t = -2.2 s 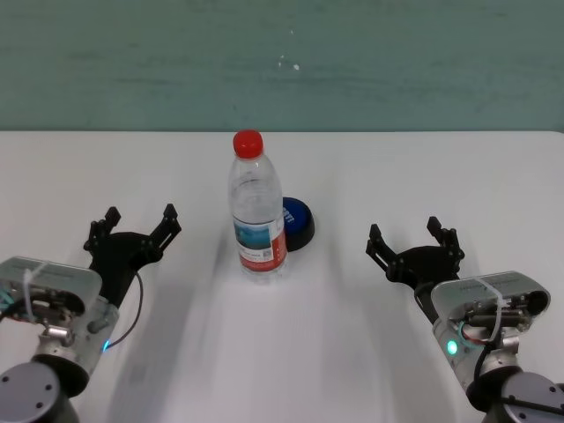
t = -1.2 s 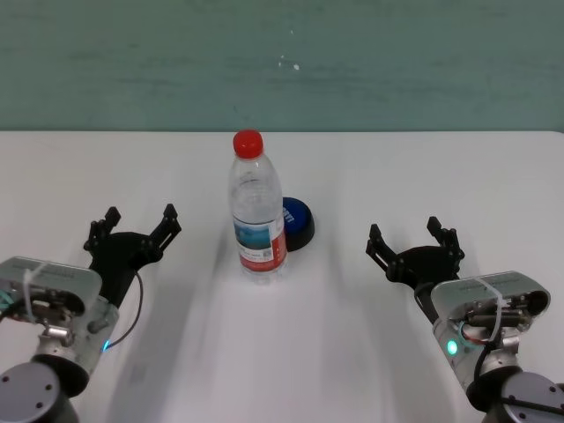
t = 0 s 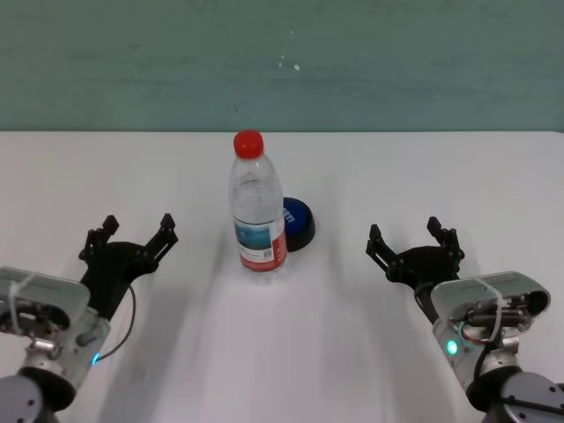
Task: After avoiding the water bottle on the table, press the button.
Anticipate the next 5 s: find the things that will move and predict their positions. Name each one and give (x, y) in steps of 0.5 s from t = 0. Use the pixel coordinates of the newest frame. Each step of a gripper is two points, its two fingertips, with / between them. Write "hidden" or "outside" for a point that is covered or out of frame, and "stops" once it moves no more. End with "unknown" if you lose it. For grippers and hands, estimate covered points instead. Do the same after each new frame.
robot's left gripper: (99, 210)/(157, 219) (94, 221)/(152, 233) (86, 225)/(146, 239) (94, 228)/(153, 244) (103, 232)/(161, 250) (110, 235)/(168, 255) (124, 240)/(181, 262) (136, 243)/(192, 266) (146, 241)/(202, 265) (152, 236)/(208, 259) (155, 232)/(211, 255)

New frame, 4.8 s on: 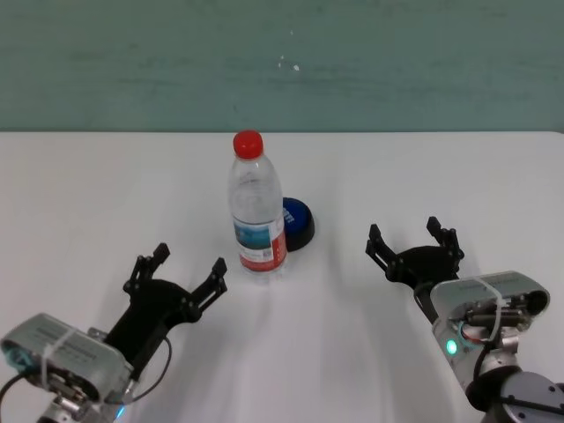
robot's left gripper: (153, 233)/(210, 256) (156, 231)/(212, 253) (158, 231)/(214, 253) (160, 231)/(216, 252) (164, 227)/(219, 249) (169, 225)/(224, 247) (171, 224)/(227, 246) (173, 224)/(228, 246) (174, 224)/(229, 246) (167, 225)/(222, 246) (152, 228)/(207, 248)

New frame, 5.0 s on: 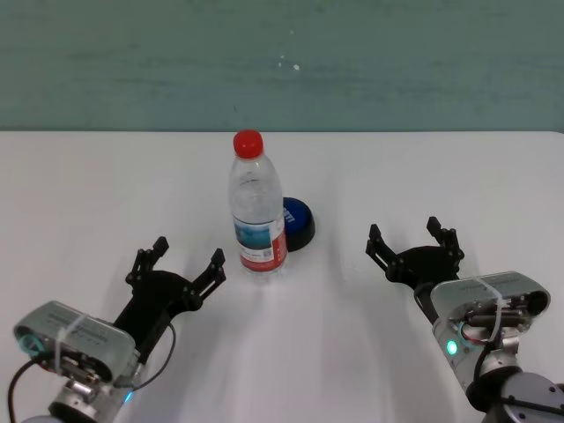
robot's left gripper: (152, 228)/(207, 248) (134, 225)/(190, 243) (120, 212)/(176, 228) (119, 196)/(175, 212) (123, 182)/(178, 198) (126, 177)/(180, 192) (128, 170)/(182, 186) (132, 162)/(185, 179) (139, 156)/(191, 173) (150, 153)/(201, 171) (158, 151)/(209, 169)

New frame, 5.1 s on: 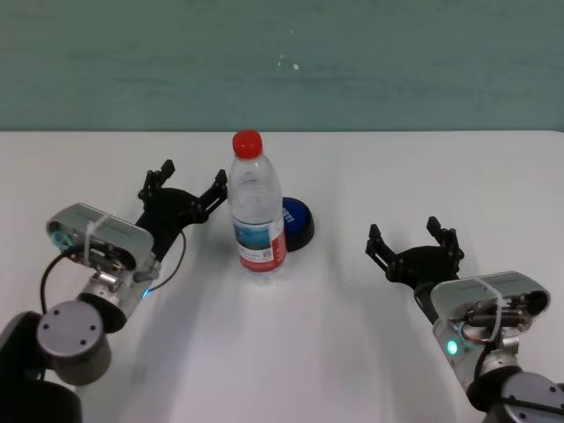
robot's left gripper: (159, 150)/(210, 169) (160, 150)/(212, 169) (155, 150)/(206, 168) (149, 151)/(200, 168) (139, 153)/(191, 169) (121, 154)/(175, 170) (103, 156)/(157, 171) (85, 162)/(141, 176) (77, 170)/(134, 183) (80, 182)/(137, 196) (89, 193)/(145, 209)

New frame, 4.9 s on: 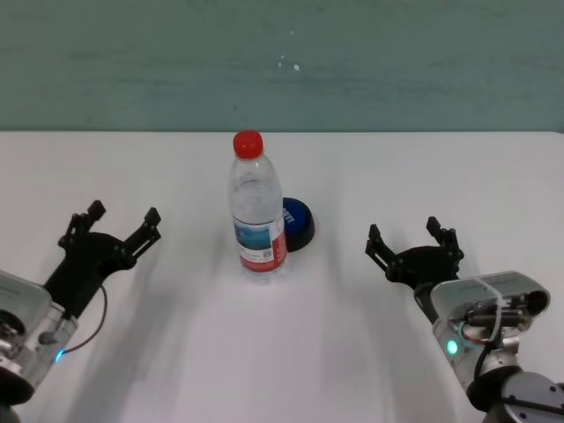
robot's left gripper: (87, 191)/(143, 207) (97, 201)/(154, 220) (107, 216)/(163, 237) (110, 222)/(166, 245) stops
robot's right gripper: (370, 221)/(425, 214) (370, 221)/(425, 214) (370, 221)/(425, 214) (367, 222)/(421, 214) (365, 219)/(419, 209) (368, 205)/(421, 193) (367, 193)/(417, 179) (359, 184)/(408, 169) (346, 178)/(393, 161) (333, 175)/(378, 156) (324, 174)/(368, 154)

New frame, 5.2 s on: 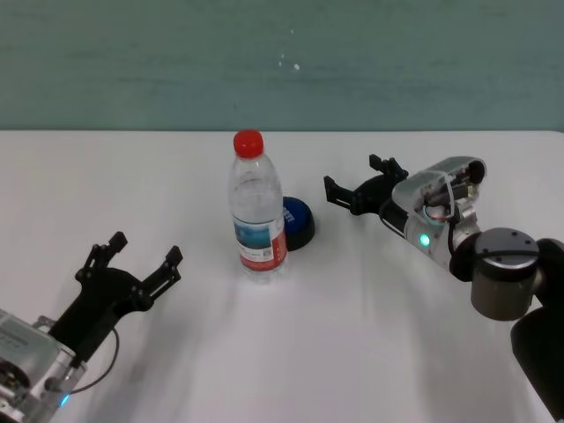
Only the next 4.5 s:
robot's right gripper: (322, 173)/(365, 153) (316, 172)/(359, 152) (310, 172)/(351, 151) (300, 172)/(340, 150) (291, 173)/(331, 151) (283, 176)/(321, 154) (278, 180)/(316, 158) (276, 184)/(314, 163) (276, 185)/(314, 164) (280, 180)/(319, 158)

